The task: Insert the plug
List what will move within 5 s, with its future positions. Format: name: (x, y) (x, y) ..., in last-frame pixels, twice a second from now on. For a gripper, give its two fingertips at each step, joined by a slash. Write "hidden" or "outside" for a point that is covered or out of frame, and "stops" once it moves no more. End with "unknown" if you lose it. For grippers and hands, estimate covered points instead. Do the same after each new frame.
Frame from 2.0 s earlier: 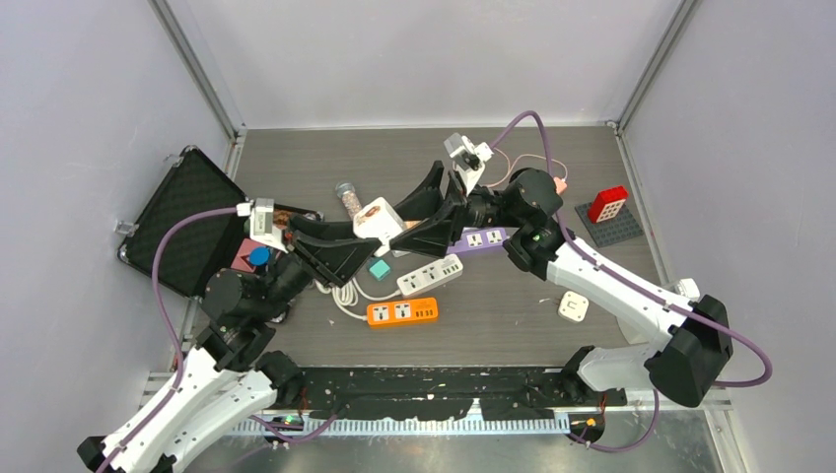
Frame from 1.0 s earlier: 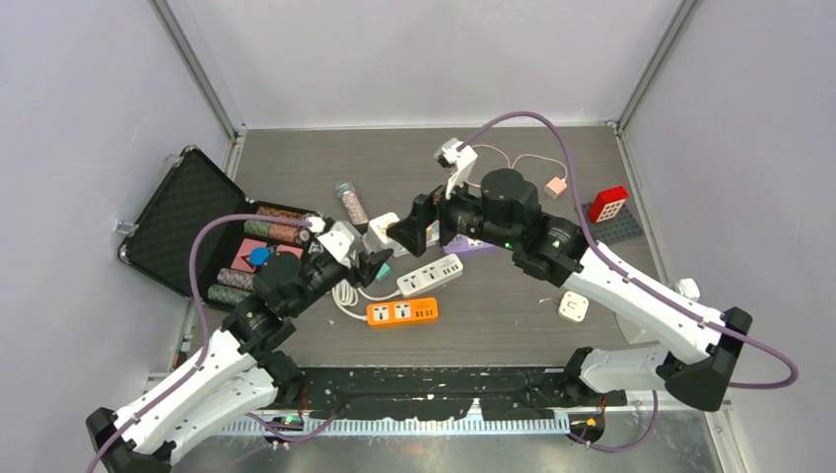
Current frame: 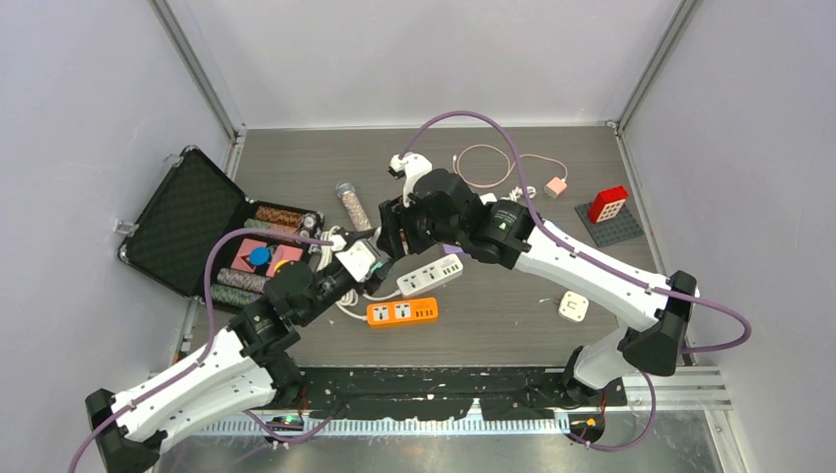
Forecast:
white cube adapter: (387, 240) hidden hidden (485, 205) stops
robot's left gripper: (375, 231)/(396, 254) (343, 224)/(381, 256) (347, 238)/(379, 271) stops
robot's right gripper: (382, 241)/(405, 228) (454, 208)/(479, 199) (479, 206)/(501, 198) (475, 201)/(495, 191) stops

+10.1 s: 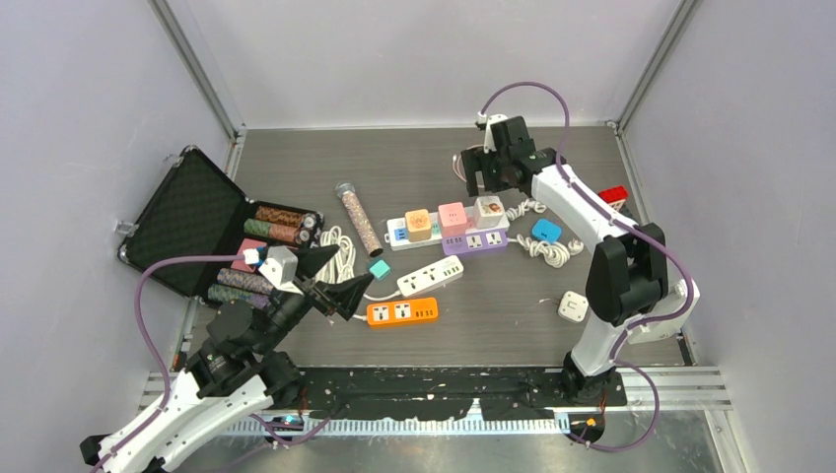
pink charger with cable: hidden hidden hidden (555, 187) (555, 187) hidden (555, 187) (554, 188) (551, 187) (533, 185) (502, 183)
robot's right gripper: (469, 189)/(502, 181) (474, 213)/(504, 206) (476, 215)/(499, 211) (475, 221)/(498, 217) (470, 223)/(502, 218) (490, 194)/(523, 195) (545, 172)/(573, 187) (543, 174)/(567, 190) (547, 173)/(568, 188) (543, 181)/(555, 190) (517, 166)/(530, 175)

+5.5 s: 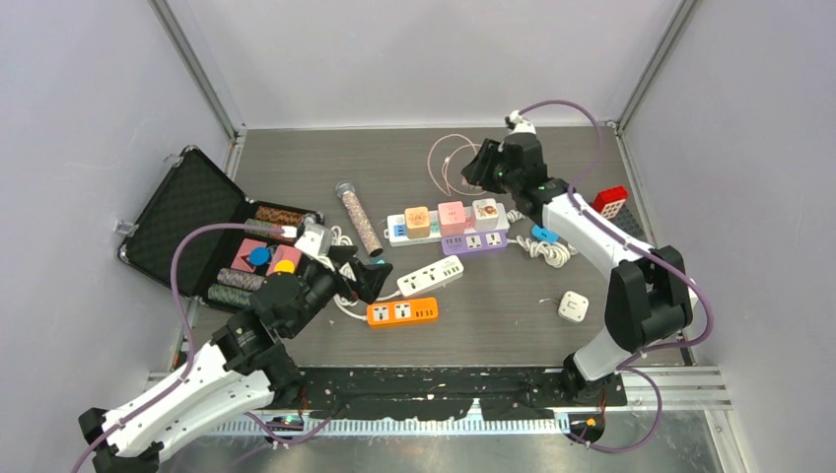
pink charger with cable: (472, 180) hidden hidden hidden (425, 196) hidden (419, 199) (415, 205) (412, 206) stops
robot's left gripper: (358, 248)/(391, 263) (357, 246)/(392, 261) (361, 247)/(394, 260) (381, 220)/(413, 230) (398, 205)/(424, 208) (403, 190)/(421, 191) (415, 190)/(418, 190) (412, 204)/(417, 208) stops
robot's right gripper: (467, 171)/(482, 175) (446, 187)/(464, 185) (444, 192)/(462, 190) (424, 182)/(441, 184) (418, 185)/(432, 194) (411, 183)/(423, 194) (406, 181)/(420, 194) (410, 188)/(429, 201) (407, 195)/(423, 206) (403, 200)/(421, 212) (403, 200)/(416, 210)

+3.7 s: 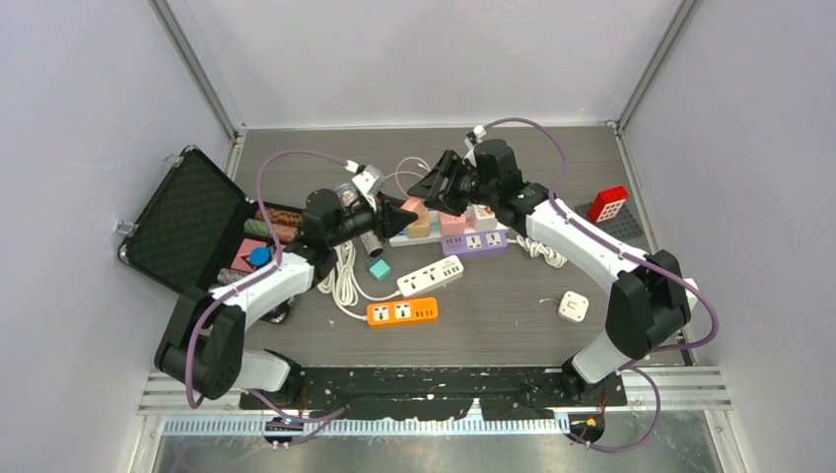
robot's left gripper: (411, 207)/(415, 212) (408, 207)/(413, 213) (405, 201)/(410, 207) (405, 205)/(410, 211) (379, 186)/(409, 207) (353, 202)/(386, 213) (334, 214)/(370, 222) stops
robot's right gripper: (409, 194)/(424, 203) (407, 196)/(423, 207) (402, 200)/(418, 211) (403, 201)/(414, 209) (418, 202)/(432, 207) (456, 190)/(474, 191) (448, 201)/(466, 201) stops

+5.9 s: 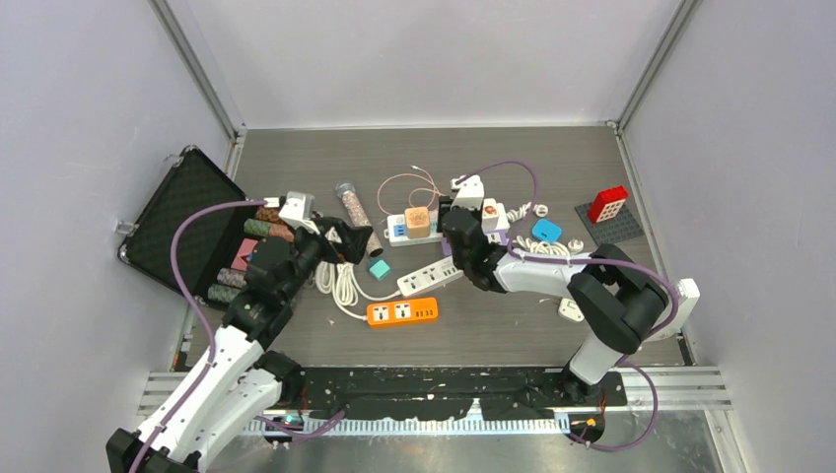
blue square adapter: (546, 231) (546, 231) (546, 231) (546, 231) (546, 231) (546, 231) (546, 231) (547, 225) (543, 207) (499, 218) (435, 238)
robot's left gripper: (333, 219)/(369, 226) (333, 219)/(369, 226) (332, 220)/(368, 226) (328, 226)/(365, 229) (324, 231)/(361, 235) (326, 232)/(362, 235) (328, 233)/(364, 236) (328, 233)/(363, 236) (332, 233)/(367, 238) (370, 227)/(395, 240) (400, 226)/(422, 245)
robot's right gripper: (446, 209)/(464, 209) (445, 208)/(463, 208) (445, 208)/(463, 207) (436, 210)/(472, 203) (513, 190)/(538, 195) (532, 223)/(565, 237) (538, 224)/(568, 239) (540, 221)/(563, 233) (542, 189)/(565, 205) (484, 205)/(507, 216) (423, 221)/(444, 231)

